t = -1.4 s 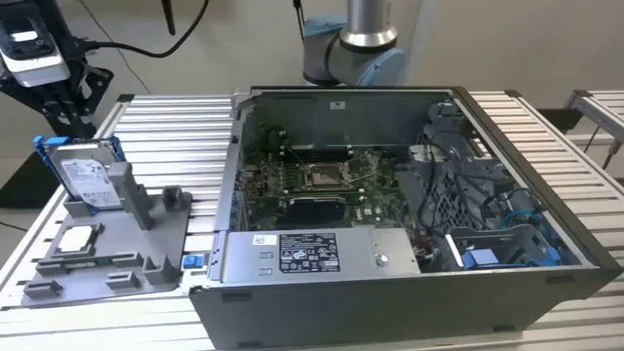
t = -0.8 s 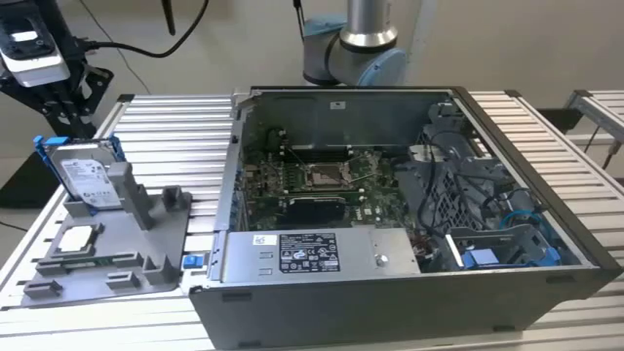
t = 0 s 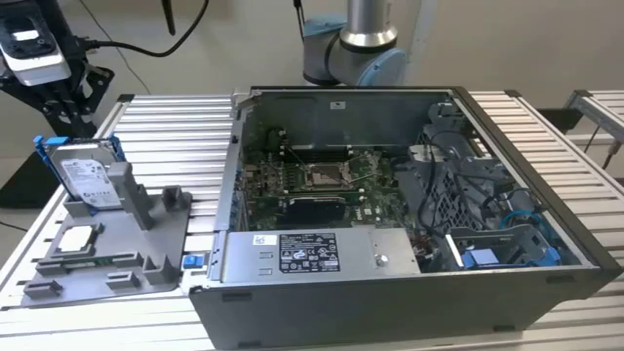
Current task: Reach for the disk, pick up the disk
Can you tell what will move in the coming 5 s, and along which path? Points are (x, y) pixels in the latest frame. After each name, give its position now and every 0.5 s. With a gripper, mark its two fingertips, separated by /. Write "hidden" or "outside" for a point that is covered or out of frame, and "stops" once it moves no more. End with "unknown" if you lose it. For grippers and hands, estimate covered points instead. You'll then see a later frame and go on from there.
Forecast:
gripper: (88, 135)/(88, 135) (90, 132)/(90, 132) (93, 127)/(93, 127) (97, 120)/(97, 120) (91, 118)/(91, 118) (77, 119)/(77, 119) (64, 119)/(64, 119) (53, 120)/(53, 120) (44, 121)/(44, 121) stops

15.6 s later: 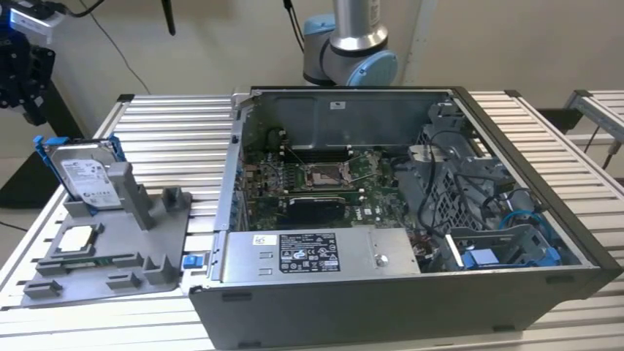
gripper: (37, 124)/(37, 124) (40, 125)/(40, 125) (41, 126)/(41, 126) (42, 126)/(42, 126) (42, 127)/(42, 127) (42, 127)/(42, 127) (42, 127)/(42, 127) (54, 104)/(18, 138) (56, 108)/(22, 142) (58, 112)/(26, 146) (61, 116)/(31, 150)

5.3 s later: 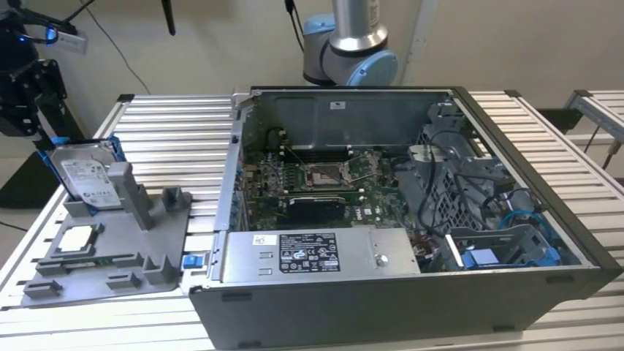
gripper: (65, 118)/(36, 153) (69, 123)/(42, 157) (71, 127)/(45, 162) (73, 132)/(49, 166) (73, 132)/(49, 166) (73, 132)/(49, 167) (74, 134)/(50, 169) (75, 136)/(52, 171) stops

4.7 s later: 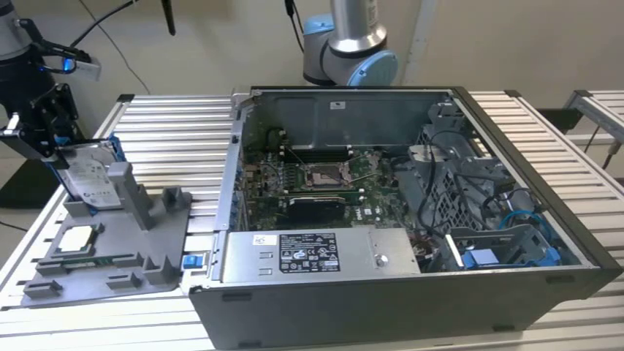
gripper: (77, 138)/(53, 173) (77, 138)/(54, 173) (78, 140)/(55, 175) (80, 143)/(58, 178) (82, 147)/(61, 181) (83, 147)/(63, 183) (84, 148)/(64, 183) (85, 149)/(65, 184) (85, 149)/(65, 185) (85, 150)/(66, 185) (80, 173)/(80, 173)

